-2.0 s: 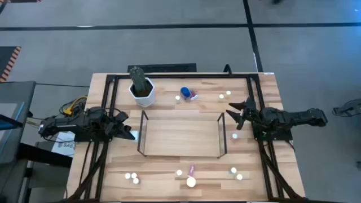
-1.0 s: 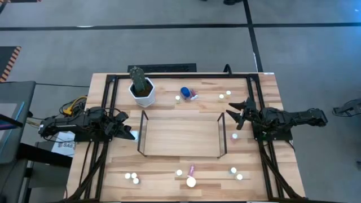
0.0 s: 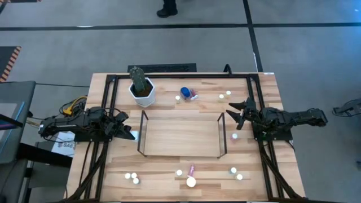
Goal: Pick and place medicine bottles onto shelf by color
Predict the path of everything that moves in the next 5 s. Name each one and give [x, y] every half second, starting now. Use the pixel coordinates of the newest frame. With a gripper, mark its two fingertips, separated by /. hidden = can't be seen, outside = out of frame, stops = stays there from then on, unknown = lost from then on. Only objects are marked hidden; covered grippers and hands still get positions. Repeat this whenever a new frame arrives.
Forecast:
robot's right gripper: [226, 110]/[229, 103] [226, 110]/[229, 103] [226, 108]/[229, 101] [229, 103]/[231, 98] [233, 96]/[234, 93] [232, 90]/[236, 89] [233, 88]/[239, 92] [232, 91]/[236, 99] [227, 89]/[232, 97] [224, 89]/[230, 98] [224, 89]/[232, 99]

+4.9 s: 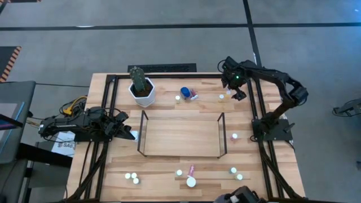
yellow bottle with white cap: [228, 94] [228, 94] [228, 94] [227, 92] [224, 88] [217, 86] hidden hidden hidden hidden hidden
robot's right gripper: [224, 88]/[232, 99] [224, 90]/[231, 98] [225, 91]/[230, 96] [225, 93]/[228, 96] [222, 85]/[225, 88] [211, 89]/[216, 90] [206, 104]/[210, 101] [208, 118]/[210, 113] [208, 124]/[211, 119] [213, 132]/[214, 127] [213, 131]/[213, 126]

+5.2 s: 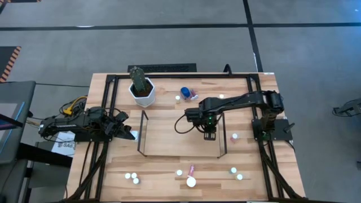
robot's right gripper: [211, 130]/[211, 125] [208, 129]/[209, 124] [208, 129]/[210, 120] [209, 122]/[213, 112] [214, 104]/[221, 98] [221, 97]/[229, 93] [217, 97]/[226, 95] [216, 97]/[225, 96] [216, 97]/[224, 95] [217, 98]/[221, 97] [217, 98]/[221, 97]

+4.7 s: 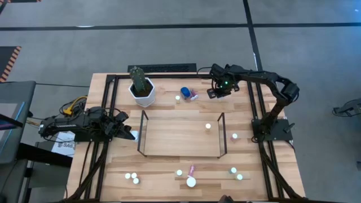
robot's right gripper: [217, 98]/[220, 97] [216, 95]/[220, 95] [211, 93]/[214, 91] [208, 106]/[211, 103] [210, 130]/[213, 127] [211, 139]/[214, 135] [210, 141]/[212, 137] [211, 142]/[211, 137] [211, 141]/[211, 136] [211, 139]/[211, 135] [211, 140]/[211, 133]

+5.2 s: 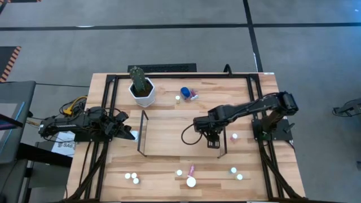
robot's right gripper: [211, 139]/[211, 131] [211, 129]/[214, 121] [210, 115]/[216, 109] [217, 109]/[224, 105] [231, 110]/[238, 109] [239, 122]/[245, 125] [237, 130]/[241, 135] [234, 134]/[236, 140] stops

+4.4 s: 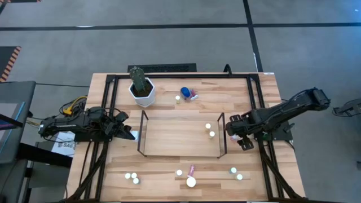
pink bottle with white cap: [234, 138] [234, 136] [235, 135] [235, 134] hidden [224, 92] hidden hidden hidden hidden hidden
robot's right gripper: [233, 132]/[237, 142] [232, 132]/[235, 142] [233, 135]/[235, 139] [233, 128]/[235, 134] [236, 103]/[238, 107] [220, 90]/[224, 92] [205, 108]/[208, 105] [200, 121]/[202, 117] [198, 126]/[199, 122] [193, 126]/[196, 122] [190, 127]/[192, 123]

